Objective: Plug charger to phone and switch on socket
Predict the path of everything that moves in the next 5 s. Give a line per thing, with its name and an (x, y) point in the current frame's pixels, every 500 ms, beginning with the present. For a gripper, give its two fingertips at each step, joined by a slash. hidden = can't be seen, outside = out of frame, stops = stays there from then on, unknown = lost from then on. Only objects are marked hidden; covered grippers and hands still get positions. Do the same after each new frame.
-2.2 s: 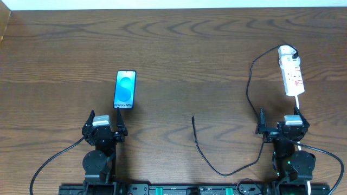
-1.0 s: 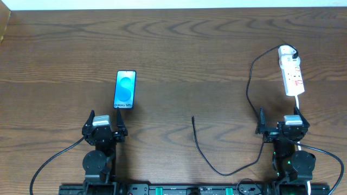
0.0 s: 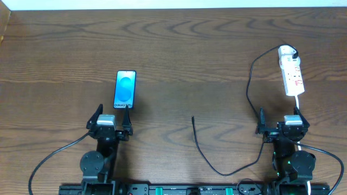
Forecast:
robot's left gripper: (103, 104)/(126, 105) (104, 81)/(126, 82) (108, 77)/(129, 77) (109, 85)/(130, 84) (110, 84)/(131, 84) (109, 81)/(130, 80) (111, 83)/(130, 82) (112, 85)/(131, 83) (110, 86)/(134, 85) (112, 88)/(135, 86) (115, 93)/(137, 92)

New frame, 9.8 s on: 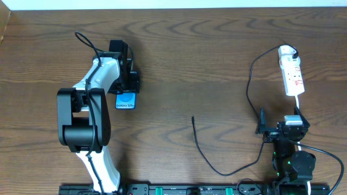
blue-screen smartphone: (126, 90) (126, 91) (126, 92) (125, 90) (132, 83) (151, 74) (170, 65) stops
robot's left gripper: (118, 92)/(135, 91) (118, 92)/(135, 91) (118, 94)/(135, 94) (118, 93)/(134, 93) (117, 87)/(134, 86) (149, 79)/(161, 70) (169, 73)/(171, 54) (171, 74)/(172, 52) stops

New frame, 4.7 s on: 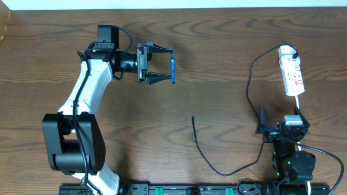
blue-screen smartphone: (172, 66) (172, 66) (172, 66) (172, 66) (172, 66) (169, 66) (166, 67) (171, 54) (178, 53) (176, 53) (182, 55)
robot's left gripper: (172, 73)/(172, 52) (171, 73)/(172, 52) (171, 73)/(172, 52) (171, 73)/(172, 52) (171, 73)/(172, 52) (168, 74)/(170, 53) (164, 72)/(167, 54) (170, 61)/(173, 44) (175, 60)/(180, 44) stops
robot's right gripper: (262, 109)/(293, 108) (262, 109)/(293, 108) (262, 109)/(293, 108) (262, 109)/(293, 108) (262, 109)/(293, 108) (262, 109)/(293, 108) (263, 108)/(295, 107) (266, 106)/(299, 107) (272, 100)/(302, 104) (262, 64)/(290, 64) (238, 49)/(251, 55)

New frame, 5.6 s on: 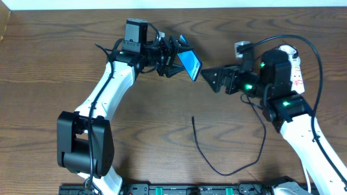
blue-screen smartphone: (189, 57) (198, 60) (199, 60) (203, 62) (206, 65) (209, 66) (209, 67) (210, 68) (222, 60) (229, 50) (220, 45)
robot's left gripper: (186, 65)/(193, 49) (194, 69)/(202, 53) (195, 69)/(202, 51) (197, 70)/(203, 52) (204, 75)/(211, 56) (205, 75)/(212, 57) (205, 76)/(212, 57) (205, 76)/(212, 56) (207, 66)/(214, 43) (201, 55)/(207, 31) (197, 50)/(202, 25)
robot's right gripper: (201, 73)/(220, 69) (196, 78)/(217, 72) (198, 72)/(218, 69) (195, 71)/(216, 68) (196, 71)/(217, 68) (203, 71)/(214, 70) (208, 71)/(210, 71) (210, 71)/(210, 71) (231, 63)/(231, 63) (230, 49)/(230, 49) (217, 50)/(217, 50)

